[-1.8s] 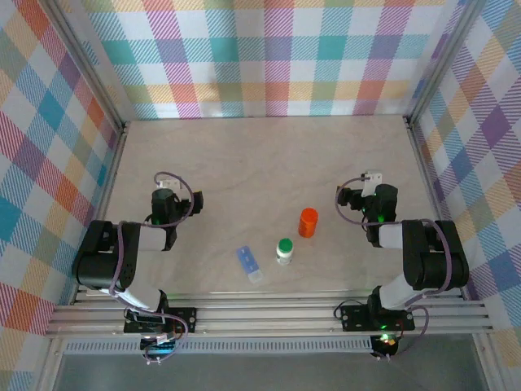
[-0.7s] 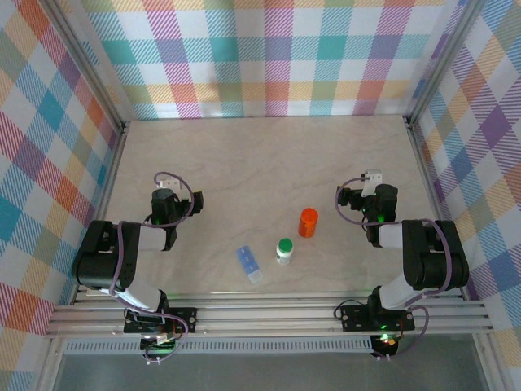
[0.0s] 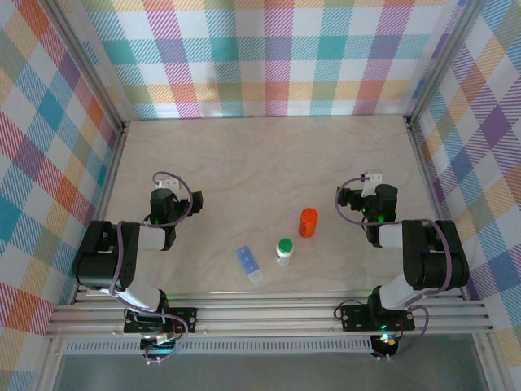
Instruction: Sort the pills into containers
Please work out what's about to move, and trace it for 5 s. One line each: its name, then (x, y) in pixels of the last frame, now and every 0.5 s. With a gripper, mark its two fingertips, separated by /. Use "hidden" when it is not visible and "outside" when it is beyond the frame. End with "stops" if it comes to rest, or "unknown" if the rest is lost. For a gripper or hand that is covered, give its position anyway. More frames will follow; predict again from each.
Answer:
blue pill organizer: (249, 264) (249, 264) (249, 264) (249, 264) (249, 264) (249, 264) (249, 264) (252, 264) (239, 236) (257, 209) (271, 187)
robot's left gripper: (169, 194)/(195, 192) (158, 187)/(185, 180) (142, 191)/(165, 170) (123, 196)/(146, 173) (116, 199)/(144, 179) (115, 200)/(144, 180) (115, 200)/(144, 180) (114, 201)/(143, 181) (112, 202)/(141, 182) (111, 202)/(140, 182) (116, 201)/(145, 181)
robot's right gripper: (342, 186)/(368, 184) (349, 166)/(377, 169) (292, 157)/(319, 152) (247, 212)/(267, 201) (240, 243)/(256, 234) (236, 259)/(252, 248) (239, 256)/(250, 248) (241, 256)/(251, 249) (228, 227)/(236, 221) (254, 195)/(255, 184) (262, 194)/(260, 181)

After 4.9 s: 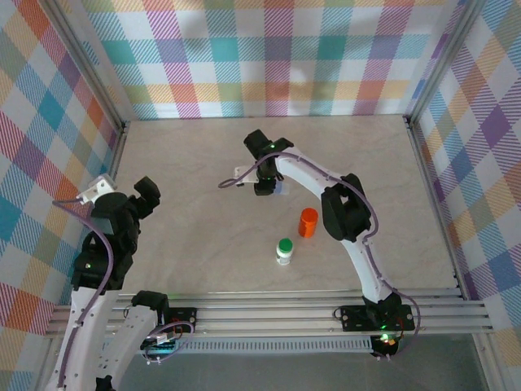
robot's left gripper: (116, 201)/(144, 181) (122, 200)/(151, 181) (150, 164)/(176, 147) (220, 142)/(246, 145) (247, 159)/(260, 178) (250, 175)/(257, 195) (249, 175)/(257, 195) (251, 172)/(259, 190) (257, 174)/(264, 192) (259, 180)/(264, 194) (258, 186)/(261, 194)
robot's right gripper: (260, 191)/(258, 180) (259, 193)/(257, 171) (274, 153)/(292, 146) (286, 176)/(300, 178) (283, 189)/(294, 191) (281, 186)/(291, 188) (281, 181)/(292, 183) (280, 180)/(288, 181) stops

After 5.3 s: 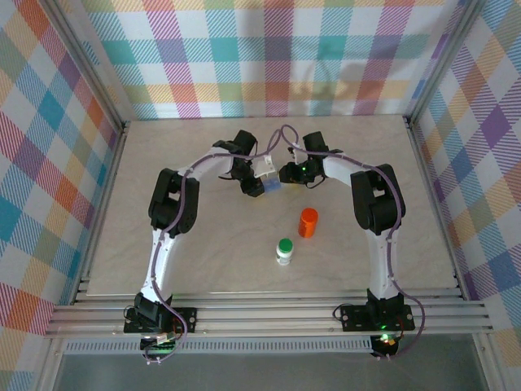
robot's left gripper: (259, 186)/(261, 192) (257, 184)/(261, 189) (247, 175)/(255, 180) (245, 162)/(255, 167) (249, 164)/(259, 168) (247, 174)/(257, 176) (242, 168)/(254, 171) (217, 159)/(234, 162) (197, 197)/(214, 198) stops
robot's right gripper: (280, 180)/(286, 180) (281, 178)/(287, 177) (282, 178)/(288, 177) (281, 178)/(288, 177) (281, 178)/(287, 178) (280, 181)/(286, 180) (281, 187)/(291, 187) (289, 163)/(303, 162) (297, 198)/(314, 193) (297, 216)/(317, 212) (301, 221)/(314, 218)

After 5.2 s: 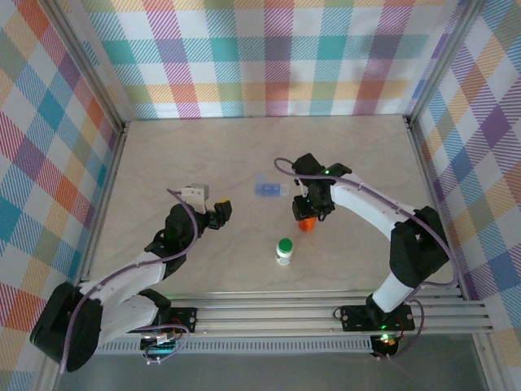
orange pill bottle: (308, 217) (277, 191) (268, 197) (260, 203) (255, 207) (255, 207) (251, 194) (249, 192) (247, 194) (247, 199) (244, 198)
robot's left gripper: (208, 197)/(227, 199) (245, 204)/(258, 220) (255, 203)/(263, 221) (256, 203)/(264, 220) (258, 202)/(265, 217) (259, 203)/(265, 217) (252, 193)/(261, 205) (249, 187)/(259, 197) (249, 191)/(259, 202) (257, 201)/(263, 217) (243, 197)/(253, 211)
robot's right gripper: (300, 215)/(313, 212) (274, 187)/(285, 183) (260, 197)/(269, 195) (254, 198)/(262, 197) (254, 201)/(263, 200) (254, 202)/(263, 201) (258, 187)/(273, 185) (249, 175)/(266, 174) (246, 178)/(253, 176) (255, 208)/(254, 190) (247, 201)/(248, 170)

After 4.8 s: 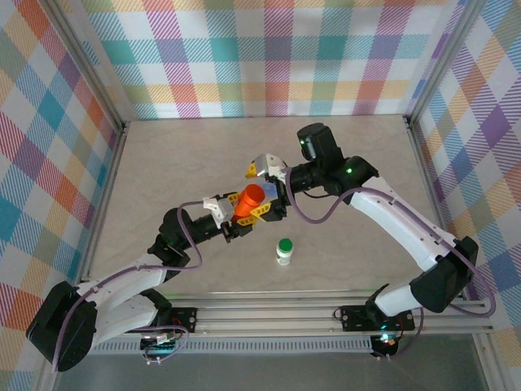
orange pill bottle: (247, 201) (238, 195) (233, 198) (233, 202) (234, 203) (236, 203) (232, 200) stops
robot's left gripper: (249, 199)/(257, 214) (236, 191)/(247, 203) (231, 190)/(243, 201) (231, 197)/(243, 208) (231, 196)/(243, 209) (236, 199)/(247, 213) (230, 194)/(242, 206) (228, 193)/(241, 205) (234, 198)/(245, 211) (232, 196)/(244, 209) (231, 195)/(243, 208)
robot's right gripper: (252, 211)/(248, 178) (235, 167)/(252, 153) (223, 179)/(239, 175) (229, 188)/(239, 186) (230, 190)/(237, 185) (237, 201)/(238, 180) (230, 171)/(246, 158) (223, 187)/(234, 181) (236, 211)/(235, 191) (239, 212)/(240, 180) (231, 174)/(251, 165)

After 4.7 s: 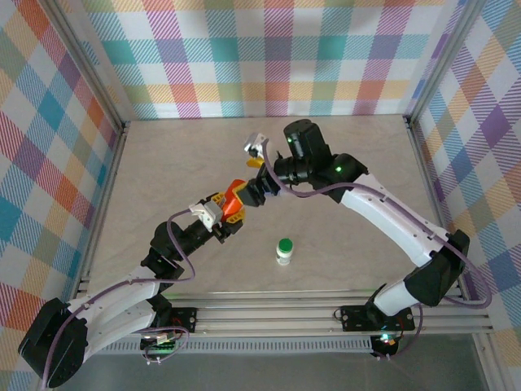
robot's right gripper: (235, 191)/(248, 165) (228, 180)/(246, 174) (229, 188)/(243, 183) (236, 201)/(239, 190) (247, 205)/(242, 192) (255, 207)/(243, 181) (244, 179)/(253, 152) (228, 174)/(248, 171) (226, 178)/(239, 176) (228, 185)/(241, 184) (239, 202)/(240, 191)

